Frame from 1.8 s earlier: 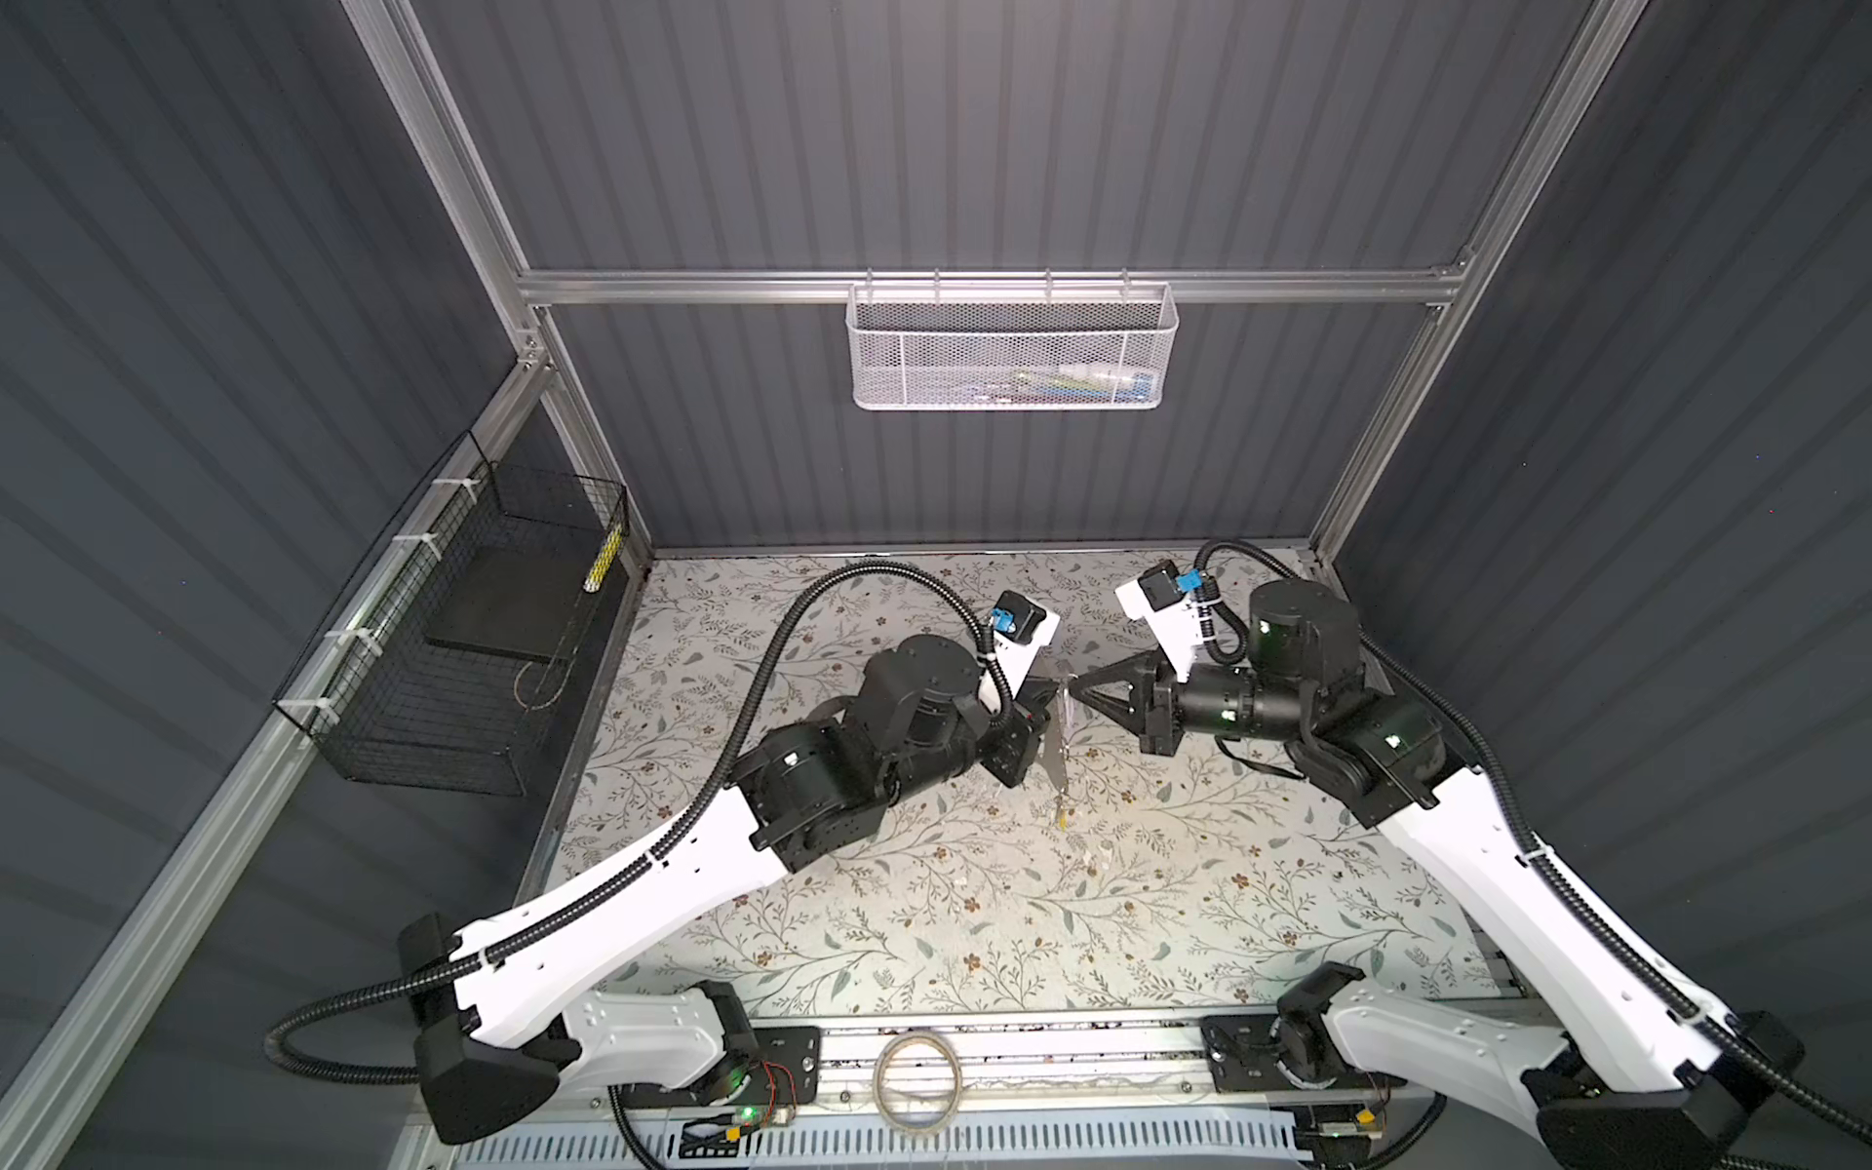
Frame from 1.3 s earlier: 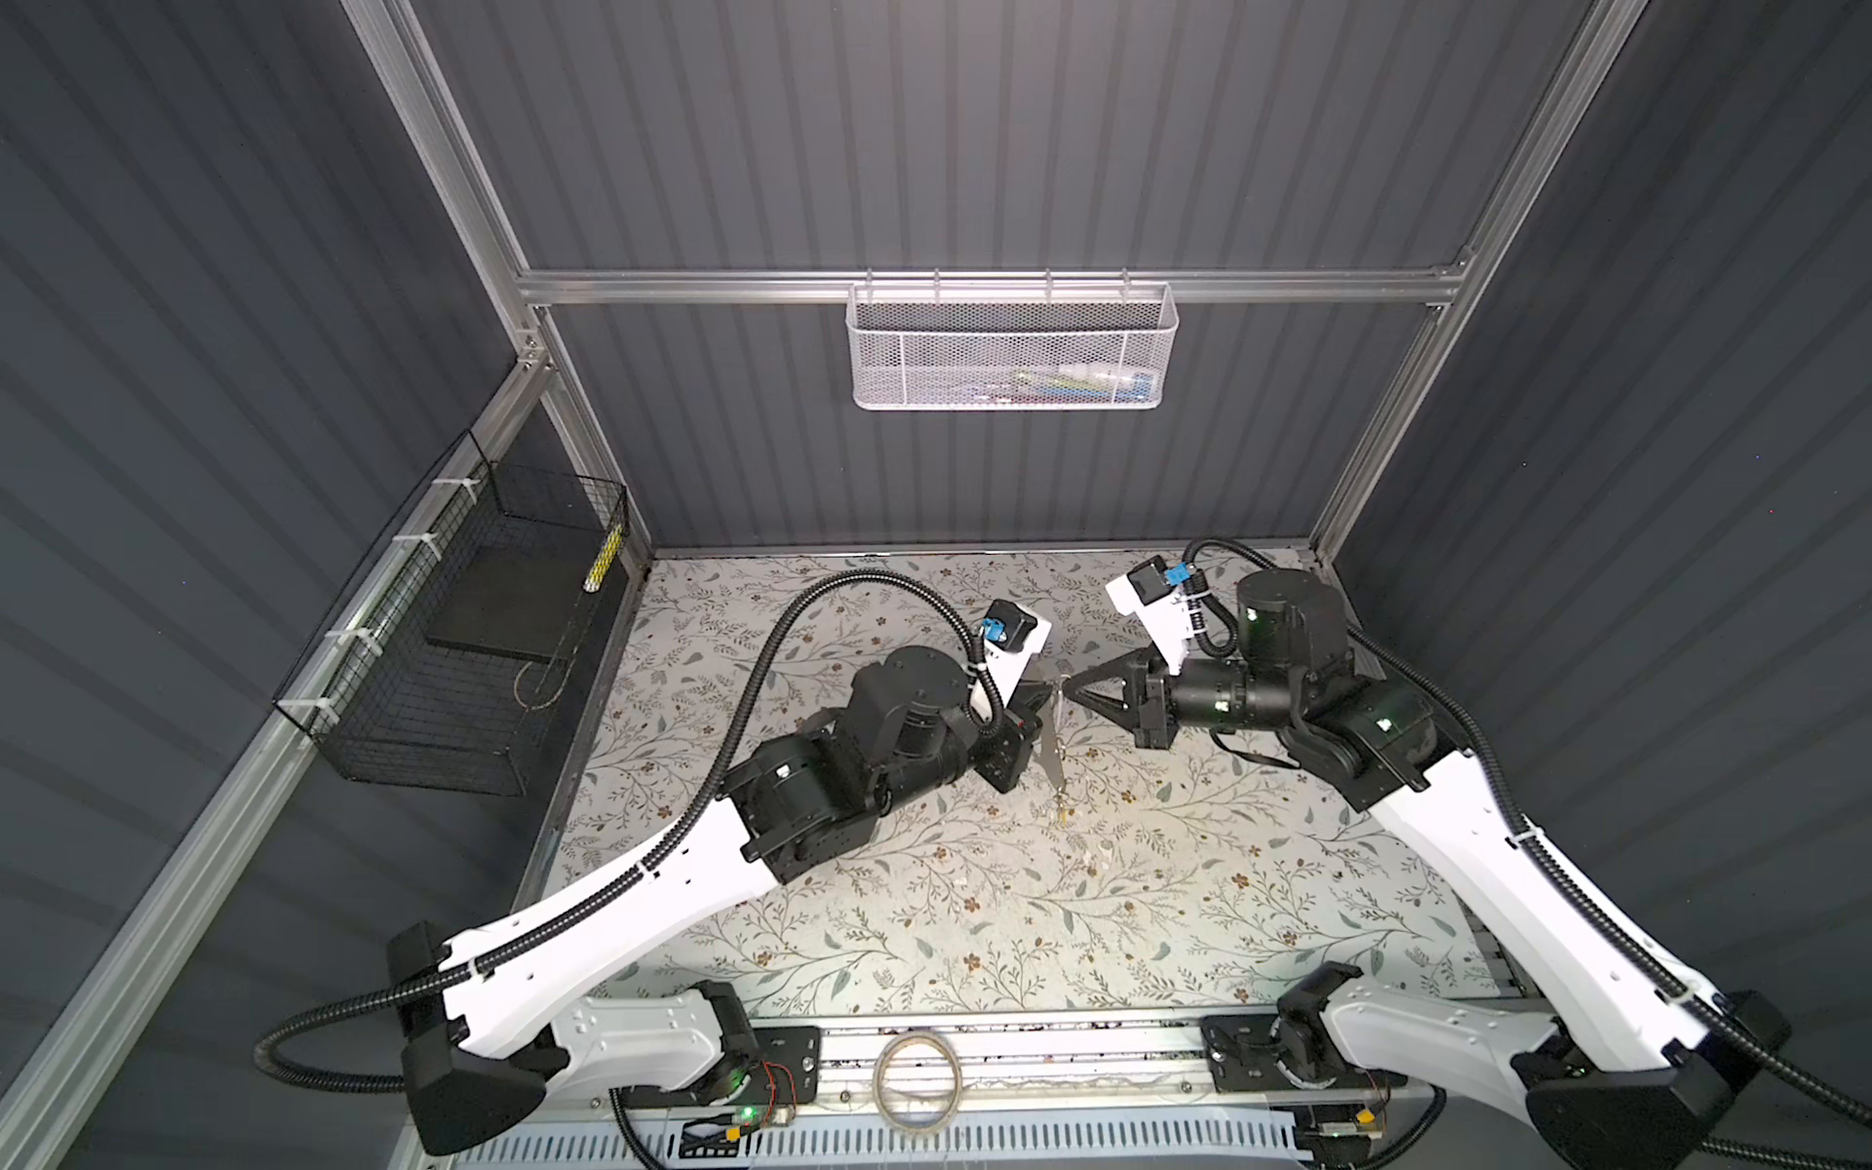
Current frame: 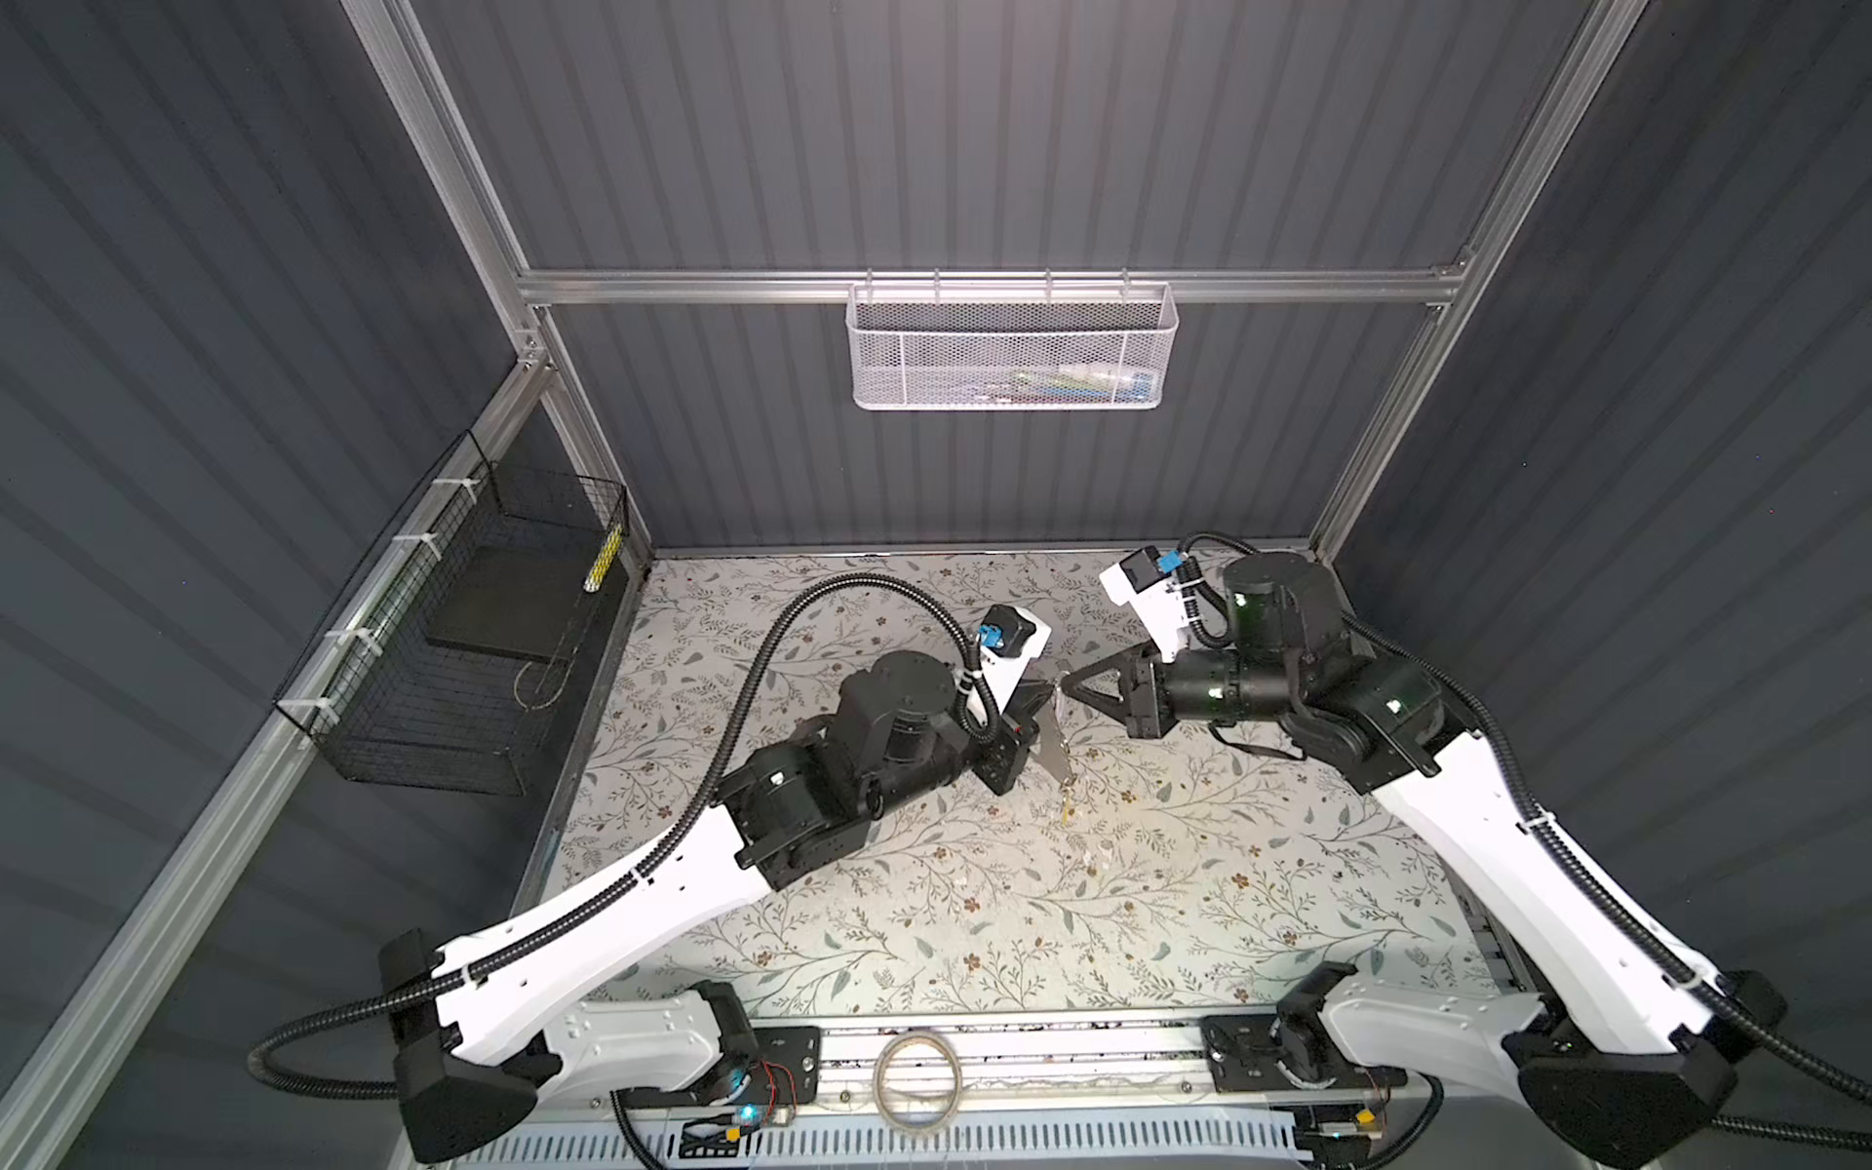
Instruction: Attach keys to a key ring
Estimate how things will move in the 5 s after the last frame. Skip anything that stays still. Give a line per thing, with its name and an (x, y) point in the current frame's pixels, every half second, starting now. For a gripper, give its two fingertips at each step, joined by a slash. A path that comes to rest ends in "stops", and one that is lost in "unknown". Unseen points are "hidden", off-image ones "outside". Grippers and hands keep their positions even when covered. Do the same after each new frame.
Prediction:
metal key ring holder with yellow tag: (1056, 740) (1056, 753) (1057, 752) (1037, 732) (1048, 751) (1076, 757) (1072, 741) (1072, 736) (1073, 729) (1073, 716) (1073, 702)
small silver key: (1059, 687) (1059, 691) (1059, 693) hidden hidden (1086, 692) (1090, 689) (1096, 701) (1099, 706) (1098, 698) (1097, 690)
robot's left gripper: (1053, 694)/(1054, 694) (1054, 709)/(1055, 709) (1053, 709)/(1053, 709) (1037, 677)/(1038, 677) (1051, 688)/(1051, 688) (1069, 688)/(1069, 688) (1084, 690)/(1084, 690) (1082, 683)/(1082, 683) (1072, 659)/(1072, 659) stops
robot's right gripper: (1065, 683)/(1066, 682) (1061, 686)/(1061, 686) (1065, 687)/(1066, 687) (1076, 689)/(1076, 689) (1086, 695)/(1107, 675) (1086, 716)/(1104, 678) (1087, 697)/(1095, 668) (1084, 700)/(1086, 688) (1089, 697)/(1089, 695) (1081, 692)/(1081, 691) (1110, 691)/(1119, 669)

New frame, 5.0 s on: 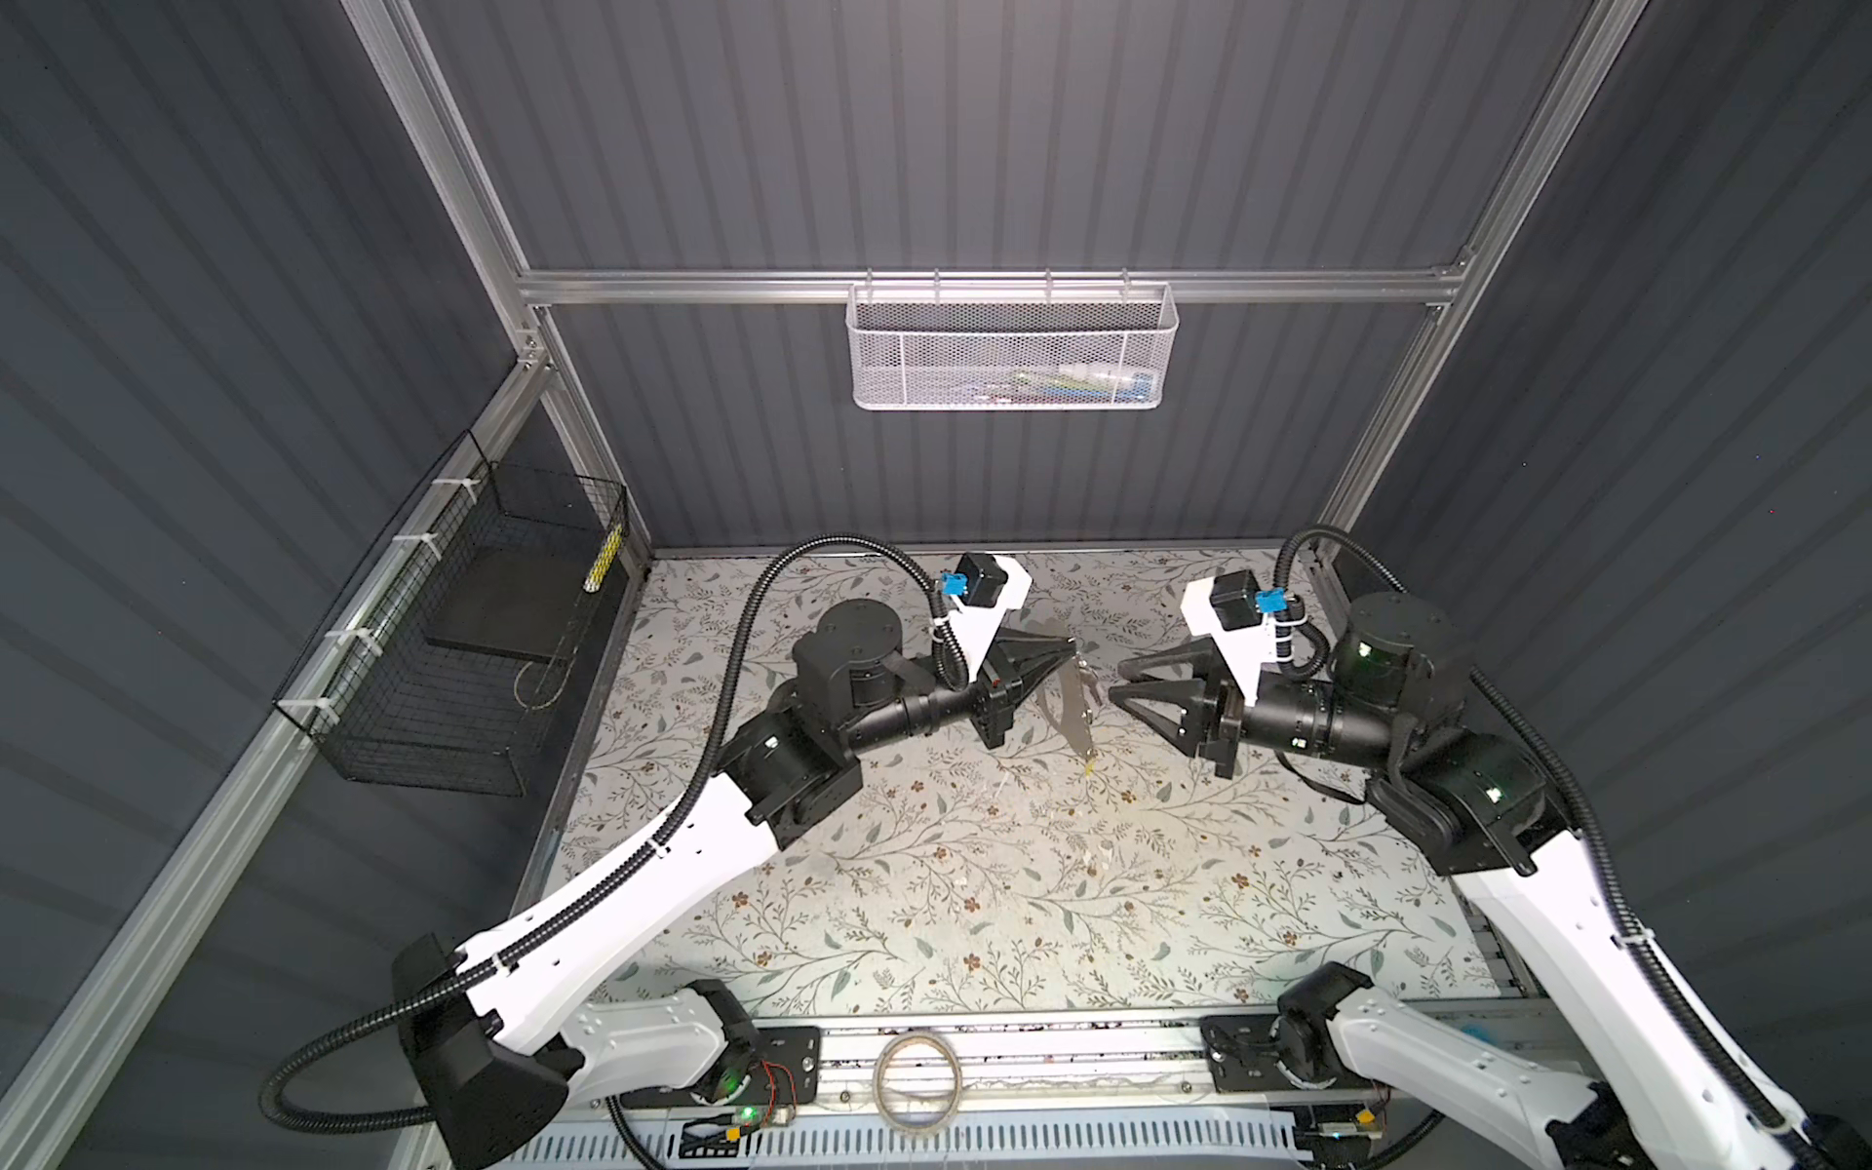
robot's left gripper: (1073, 648)/(1073, 648) (1087, 667)/(1087, 667) (1088, 671)/(1089, 671) (1079, 655)/(1085, 665) (1009, 588)/(1028, 606) (1053, 632)/(1067, 653) (1083, 645)/(1094, 669) (1091, 660)/(1093, 664) (1079, 677)/(1079, 677) (1099, 658)/(1099, 659) (1100, 653)/(1100, 653)
robot's right gripper: (1110, 691)/(1119, 669) (1098, 671)/(1102, 660) (1091, 669)/(1093, 663) (1090, 660)/(1090, 660) (1102, 625)/(1102, 625) (1107, 648)/(1107, 648) (1101, 658)/(1101, 657) (1100, 659)/(1100, 658) (1109, 686)/(1115, 663) (1108, 677)/(1115, 660) (1103, 673)/(1104, 672)

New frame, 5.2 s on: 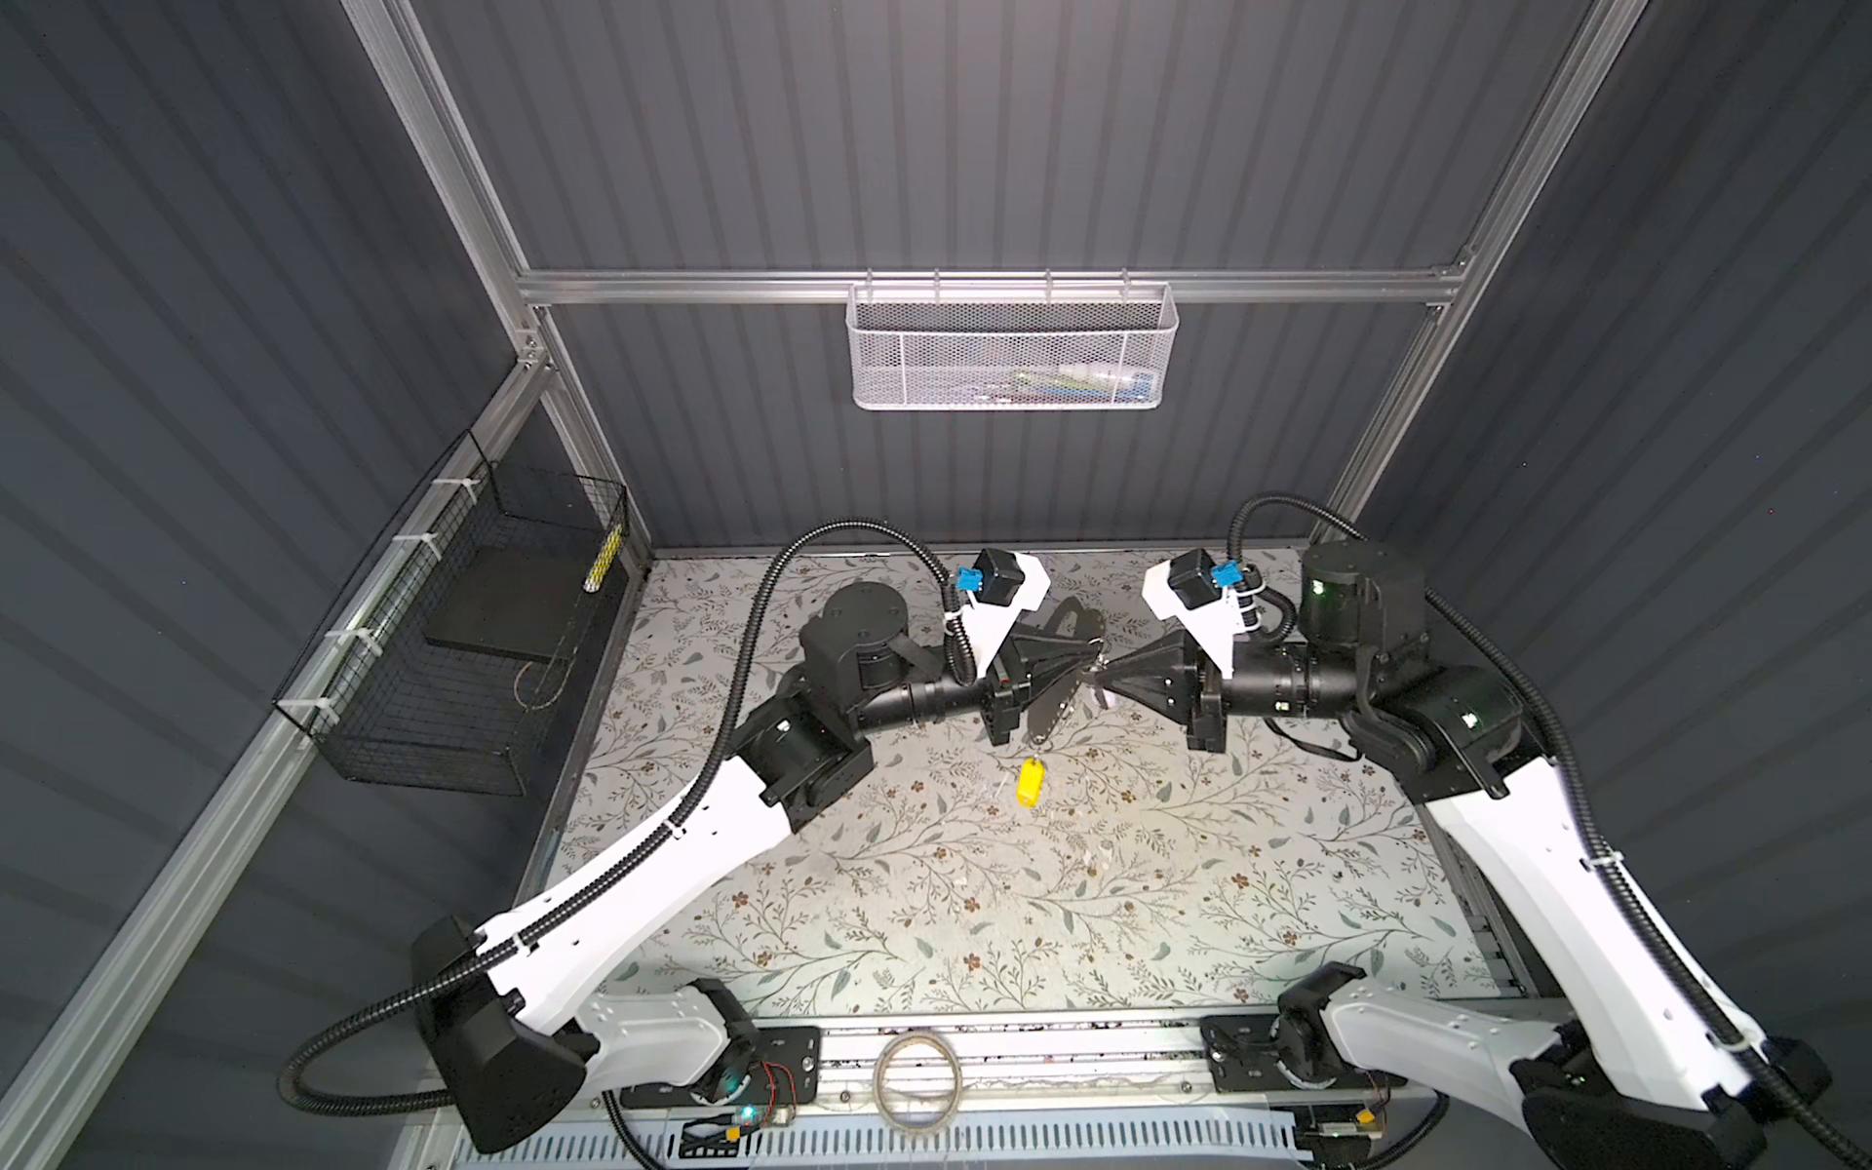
metal key ring holder with yellow tag: (1059, 684) (1067, 700) (1076, 716) (1085, 722) (1095, 720) stops
robot's right gripper: (1096, 678)/(1096, 677) (1089, 689)/(1089, 688) (1133, 680)/(1136, 669) (1121, 669)/(1122, 664) (1120, 672)/(1120, 669) (1116, 671)/(1117, 668) (1111, 674)/(1114, 662) (1113, 673)/(1117, 658) (1129, 665)/(1133, 652) (1124, 672)/(1126, 664) (1120, 676)/(1122, 670)

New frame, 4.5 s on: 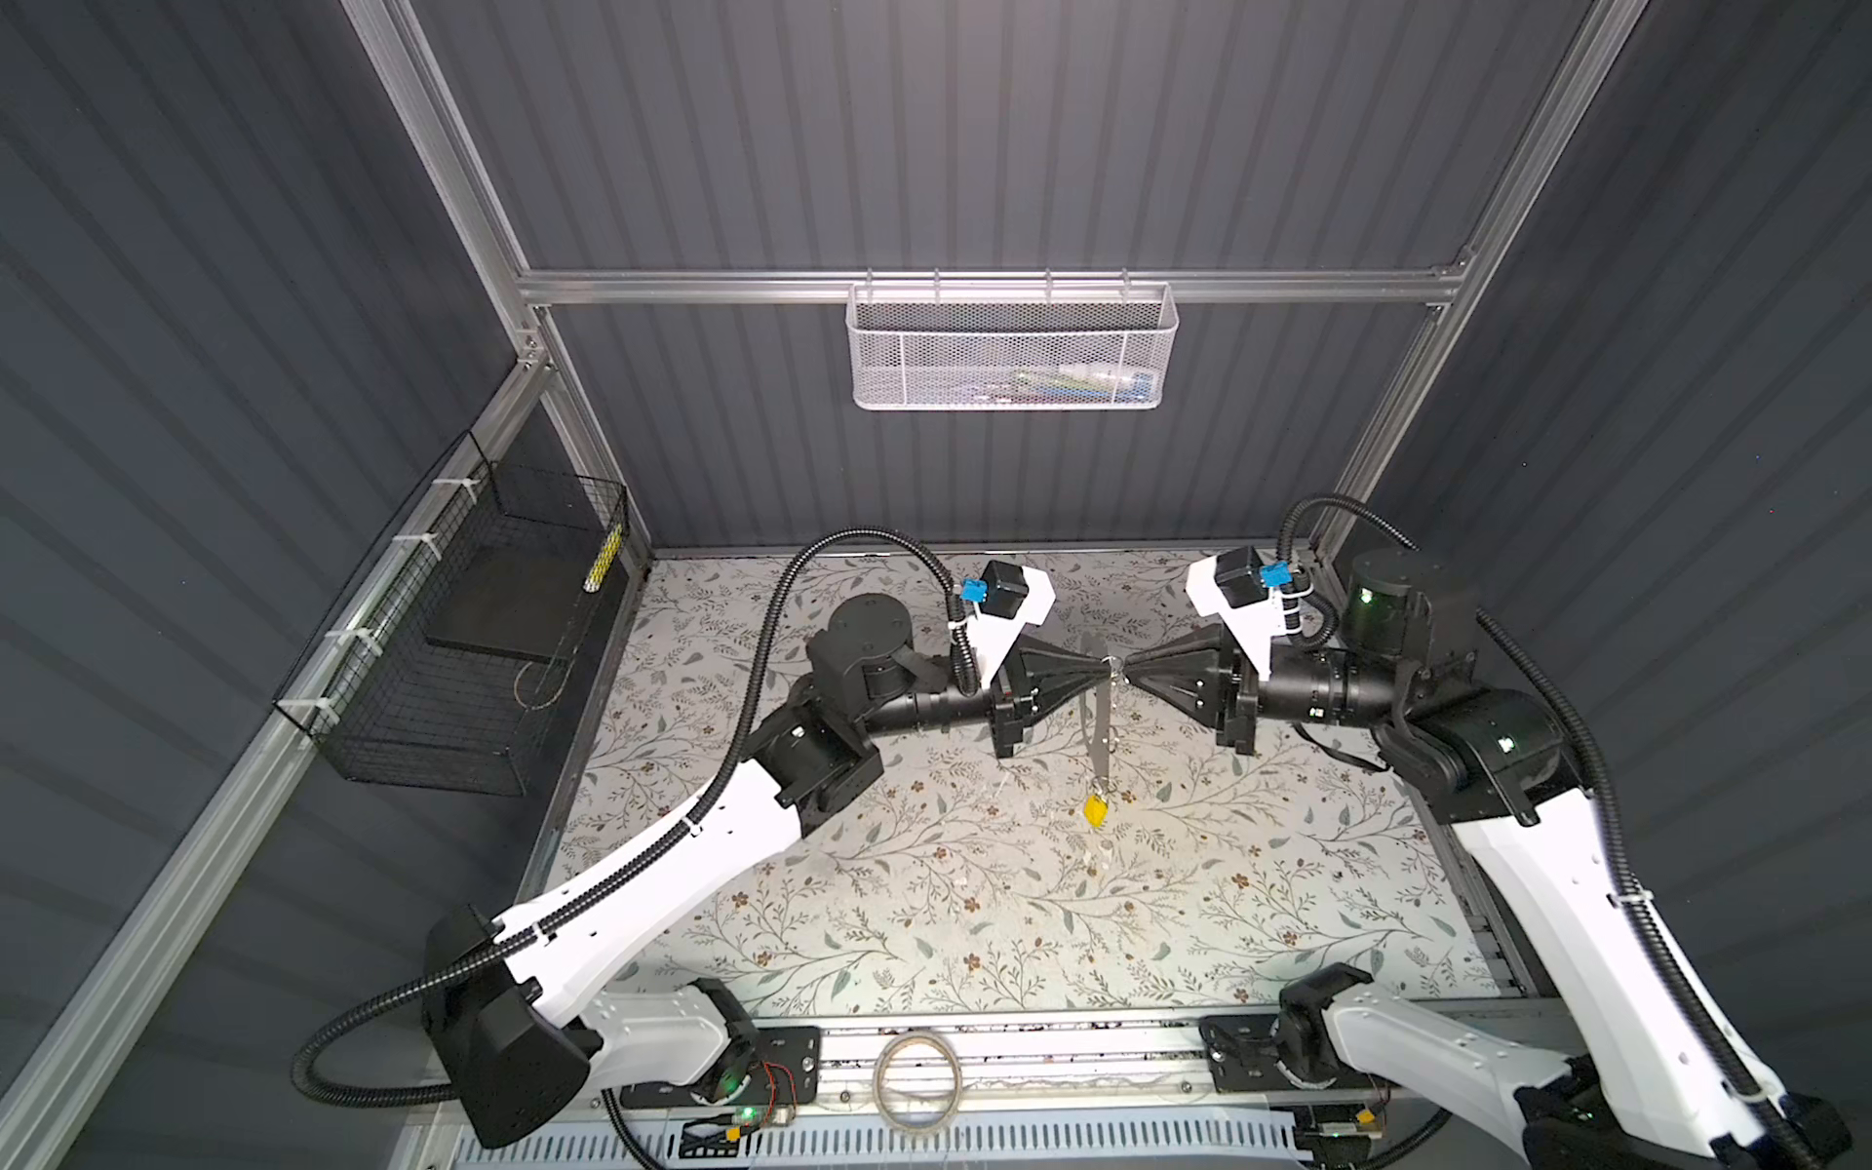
metal key ring holder with yellow tag: (1097, 722) (1101, 722) (1106, 722) (1097, 715) (1084, 704) (1070, 694) stops
small silver key: (1117, 673) (1117, 674) (1117, 676) (1115, 677) (1101, 681) stops
robot's left gripper: (1109, 671)/(1109, 671) (1112, 673)/(1112, 673) (1114, 673)/(1114, 673) (1105, 653)/(1113, 668) (1050, 618)/(1057, 627) (1052, 635)/(1059, 649) (1059, 642)/(1066, 660) stops
robot's right gripper: (1124, 672)/(1126, 664) (1120, 676)/(1122, 670) (1119, 673)/(1119, 671) (1115, 666)/(1115, 666) (1103, 653)/(1104, 653) (1088, 654)/(1088, 654) stops

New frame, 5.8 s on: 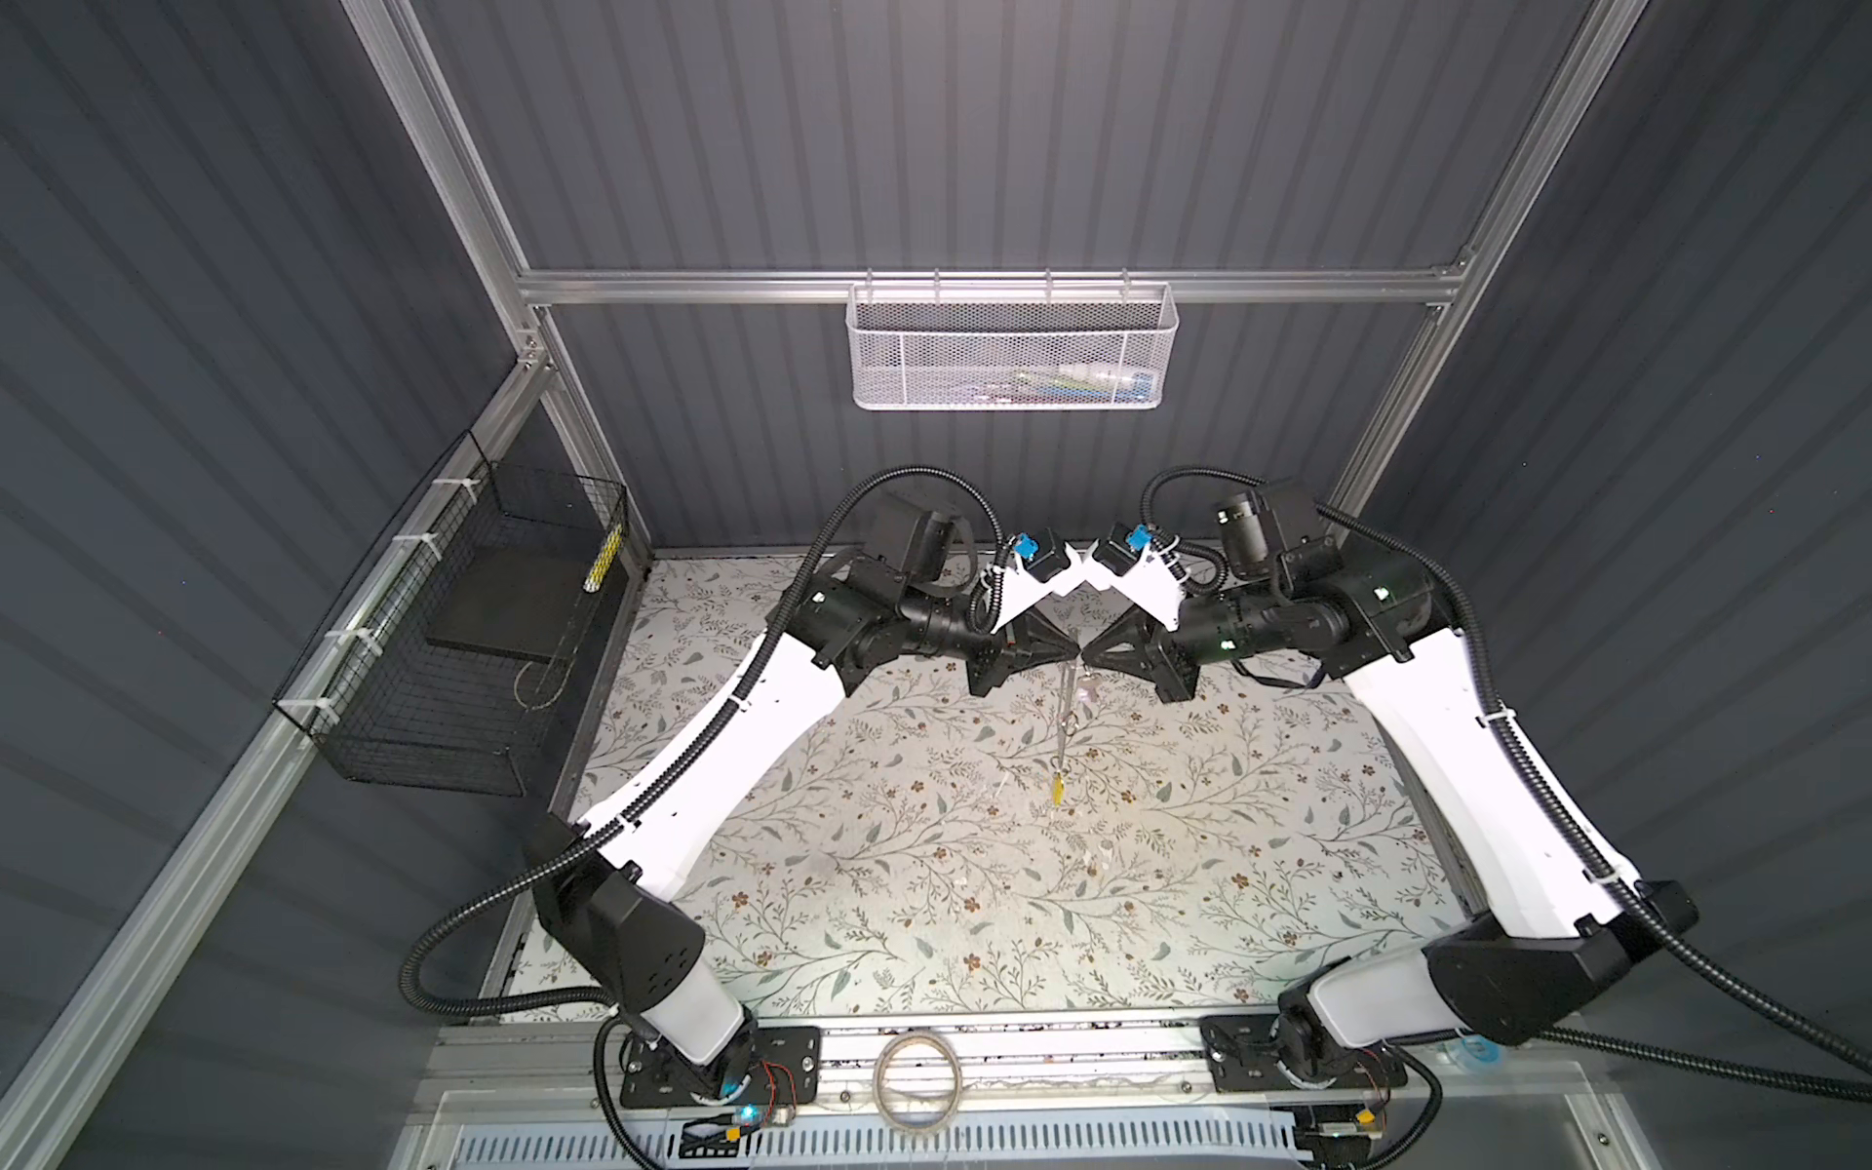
robot's right gripper: (1083, 659)/(1083, 658) (1077, 653)/(1080, 644) (1090, 681)/(1099, 663) (1092, 658)/(1095, 653) (1088, 655)/(1088, 655) (1075, 657)/(1075, 657) (1065, 656)/(1065, 656) (1095, 631)/(1102, 620) (1092, 643)/(1096, 634) (1088, 649)/(1091, 640) (1081, 652)/(1083, 645)

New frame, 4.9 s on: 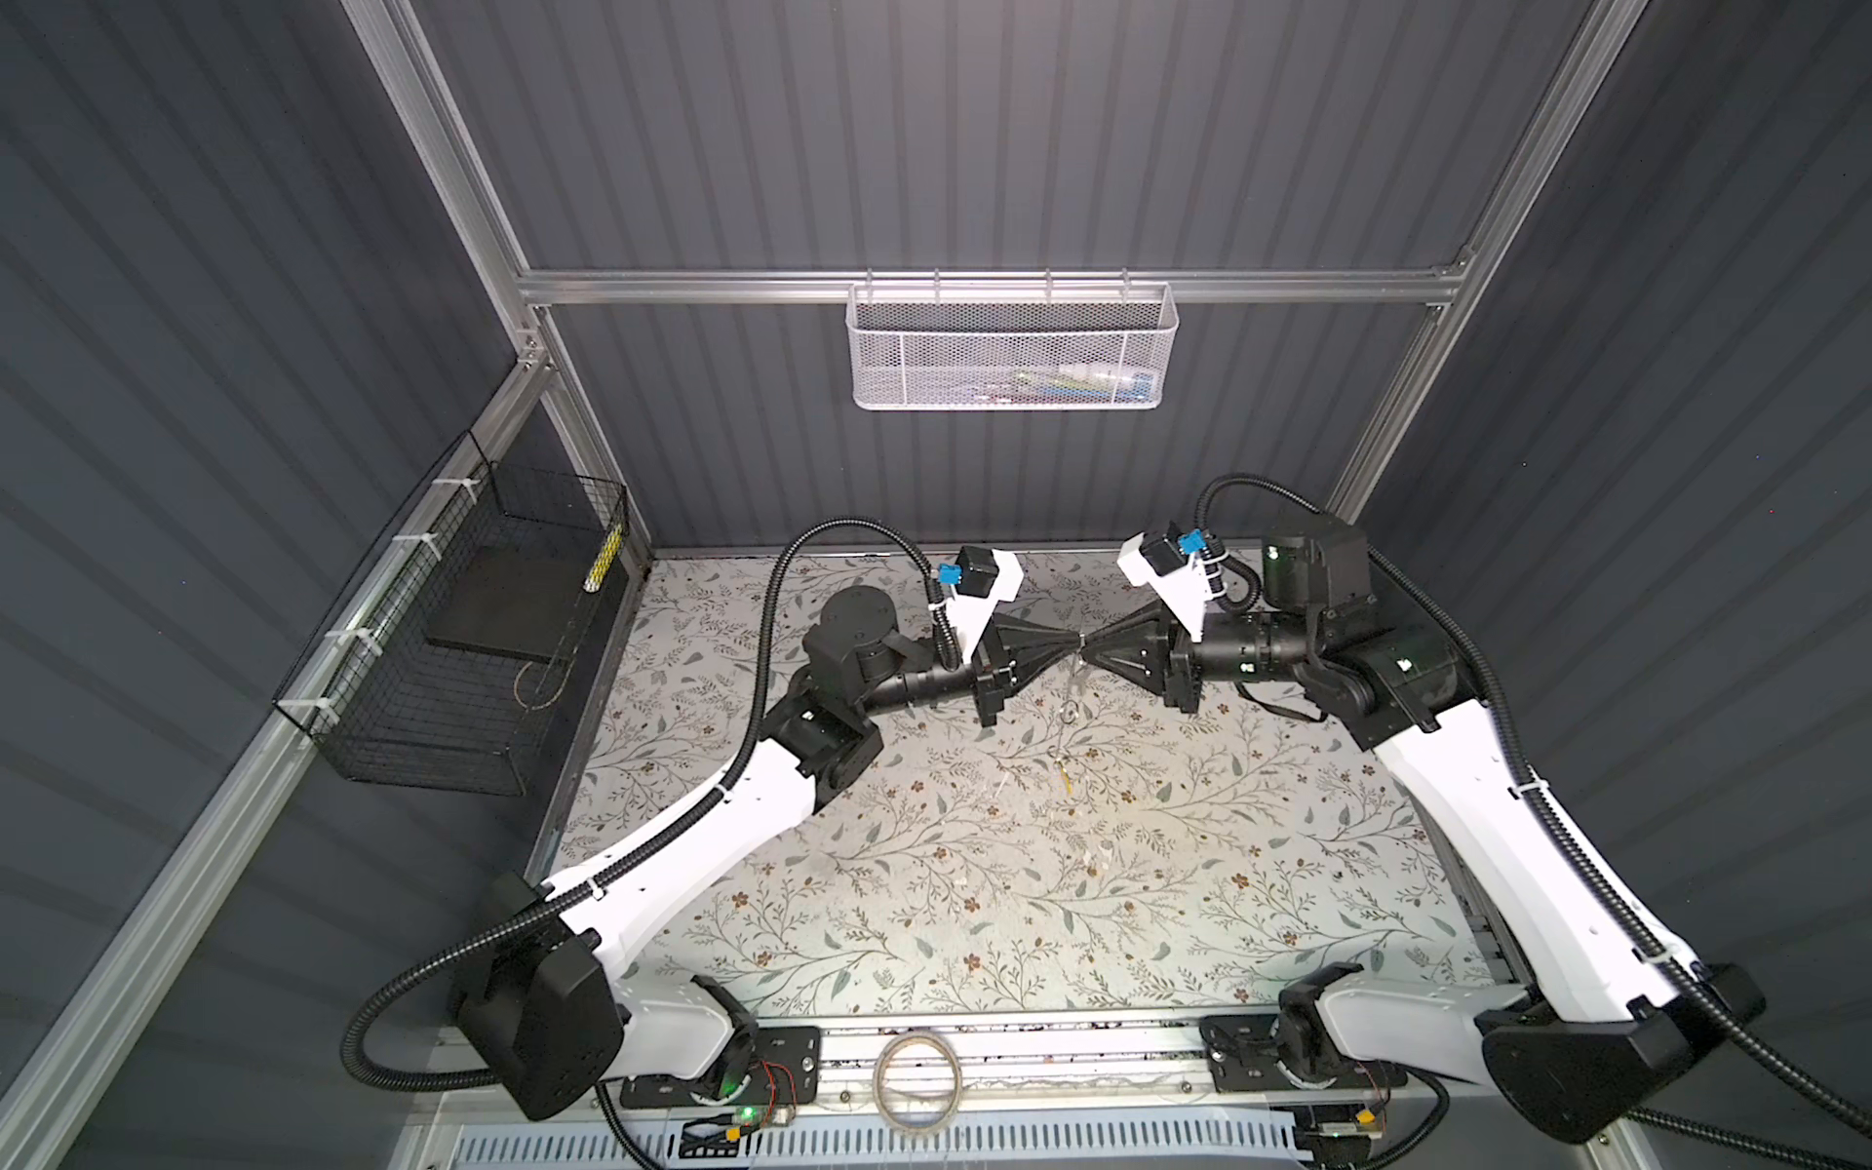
metal key ring holder with yellow tag: (1065, 699) (1063, 694) (1057, 687) (1061, 698) (1062, 700) (1062, 699) (1063, 702) (1068, 704) (1065, 712) (1037, 704) (1021, 699)
small silver key: (1082, 661) (1079, 663) (1076, 673) (1074, 688) (1073, 693) (1073, 691) (1077, 692) (1079, 699) hidden hidden (1059, 682)
robot's left gripper: (1080, 642)/(1080, 642) (1079, 640)/(1080, 640) (1030, 607)/(1040, 621) (1048, 647)/(1056, 662) (1065, 650)/(1071, 667) (1066, 654)/(1072, 670) (1074, 663)/(1074, 663) (1072, 676)/(1072, 676) (1071, 645)/(1071, 645) stops
robot's right gripper: (1082, 654)/(1085, 645) (1081, 649)/(1081, 649) (1081, 652)/(1082, 652) (1079, 669)/(1079, 668) (1074, 670)/(1074, 670) (1076, 670)/(1076, 669) (1077, 671)/(1077, 670) (1079, 677)/(1085, 664) (1083, 684)/(1093, 670) (1066, 665)/(1068, 662) (1047, 670)/(1049, 667)

